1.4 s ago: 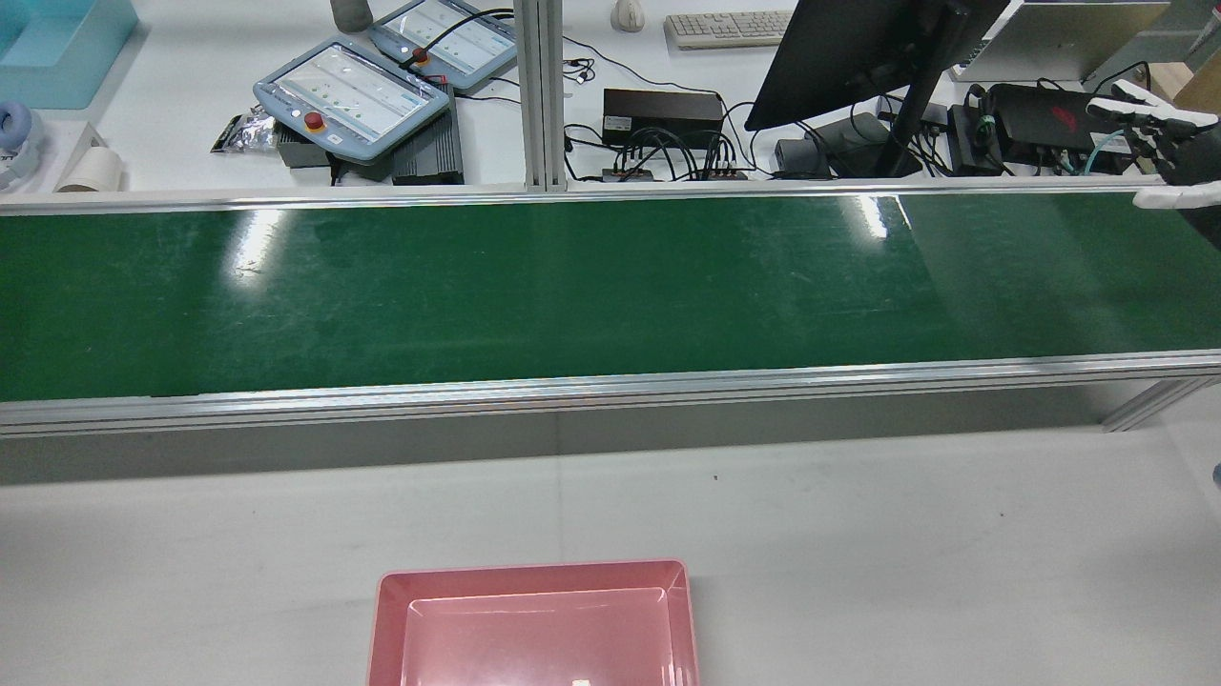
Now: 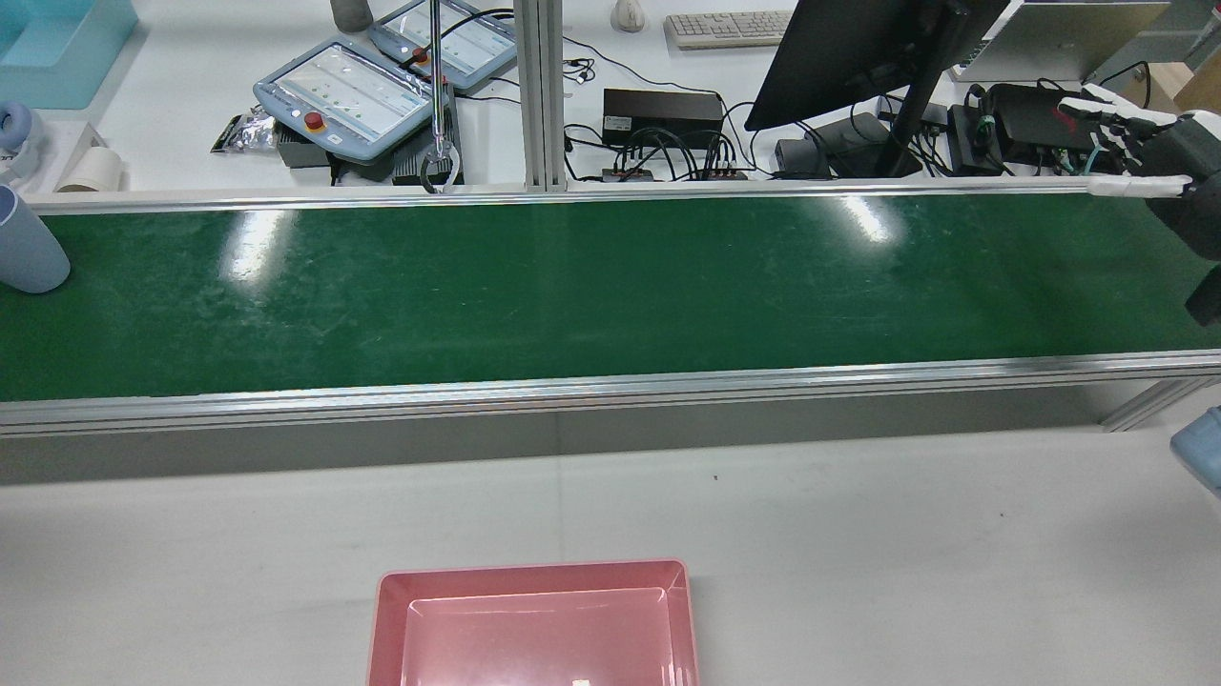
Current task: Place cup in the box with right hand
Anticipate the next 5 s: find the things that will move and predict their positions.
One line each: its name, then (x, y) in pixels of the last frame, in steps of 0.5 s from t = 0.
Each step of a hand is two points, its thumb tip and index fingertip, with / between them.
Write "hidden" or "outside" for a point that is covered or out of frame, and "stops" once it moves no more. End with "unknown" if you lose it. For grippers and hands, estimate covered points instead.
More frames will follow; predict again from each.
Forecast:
blue plastic cup: (10, 238) (109, 234) (210, 230) (314, 227) (418, 225) (521, 223) (620, 220) (716, 217) (808, 215) (892, 213) (962, 212)
right robot hand: (1091, 187)/(1061, 103) (1081, 192)/(1055, 103) (1059, 184)/(1041, 105) (1053, 178)/(1031, 108) (1053, 181)/(1026, 109) (1051, 183)/(1019, 111) (1024, 188)/(997, 124) (1006, 200)/(980, 137) (988, 214)/(961, 149) (963, 228)/(935, 163) (946, 240)/(915, 176)

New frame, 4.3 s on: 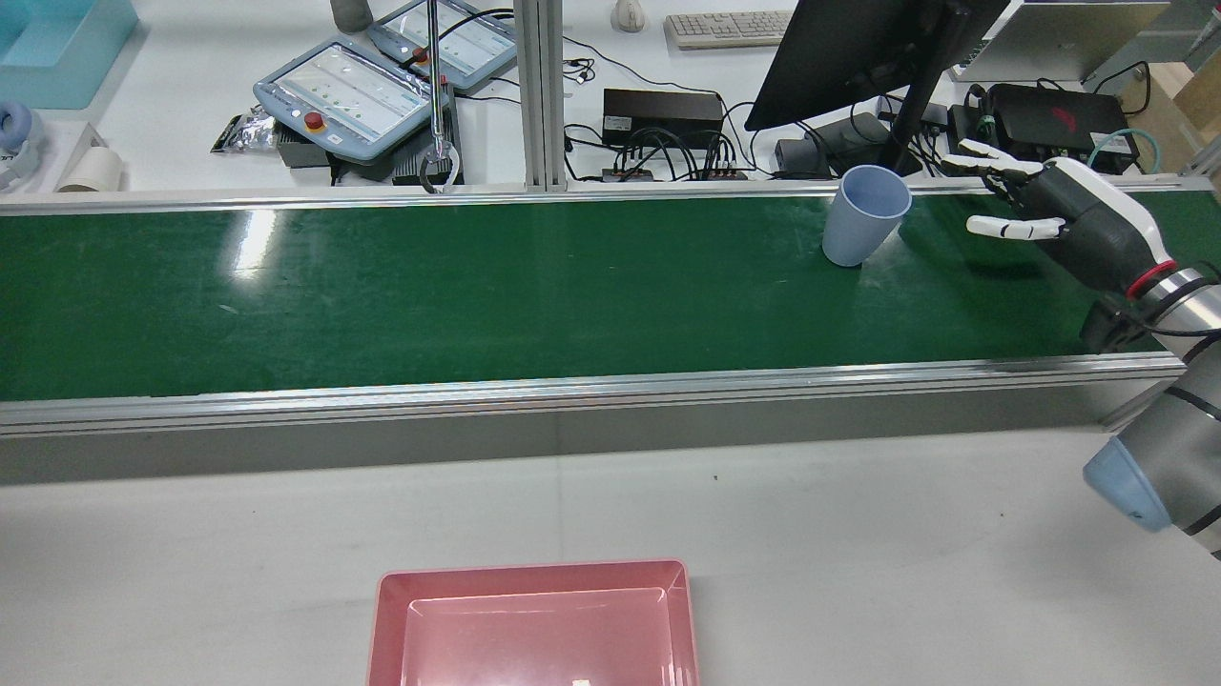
blue plastic cup: (866, 213) (937, 212) (969, 190) (964, 150) (812, 274) (631, 499) (558, 640) (547, 666) (540, 641) (532, 621) (532, 621)
right robot hand: (969, 223)/(942, 158) (952, 236)/(922, 171) (941, 221)/(906, 159) (934, 182)/(894, 125) (783, 333)/(726, 254) (625, 587)/(543, 441) (572, 676)/(488, 502) (734, 457)/(676, 319) (989, 188)/(961, 92) (1116, 143)/(1099, 60) (1126, 164)/(1091, 76)

